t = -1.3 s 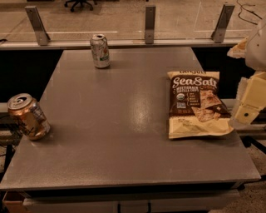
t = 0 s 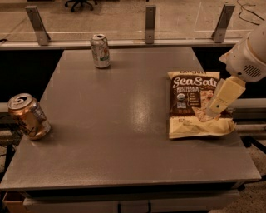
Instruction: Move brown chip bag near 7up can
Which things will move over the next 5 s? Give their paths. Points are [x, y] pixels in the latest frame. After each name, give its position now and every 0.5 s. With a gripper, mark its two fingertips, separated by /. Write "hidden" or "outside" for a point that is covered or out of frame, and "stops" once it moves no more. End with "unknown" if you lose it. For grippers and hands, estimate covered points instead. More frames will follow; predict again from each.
brown chip bag: [197, 105] [197, 105] [197, 105] [198, 103] [199, 97] [198, 90] [190, 83] [182, 77] [170, 70] [155, 65] [141, 63]
robot gripper with yellow fingers: [211, 113]/[220, 59] [204, 112]/[221, 66] [199, 109]/[214, 77] [196, 103]/[204, 89] [198, 91]/[201, 85] [197, 79]/[198, 76] [188, 72]/[189, 69] [179, 66]/[180, 61] [167, 59]/[168, 56] [153, 55]/[154, 51] [140, 52]/[141, 49]

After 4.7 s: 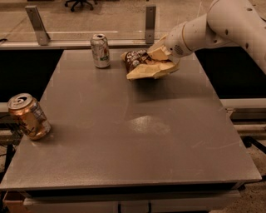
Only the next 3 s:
brown chip bag: [150, 64] [138, 63] [129, 61] [126, 66] stops
robot gripper with yellow fingers: [148, 55]/[149, 50] [137, 52]/[138, 48] [128, 50]/[128, 46] [124, 56]/[128, 43] [125, 68]/[139, 33] [156, 67]/[175, 23] [191, 60]/[212, 10]

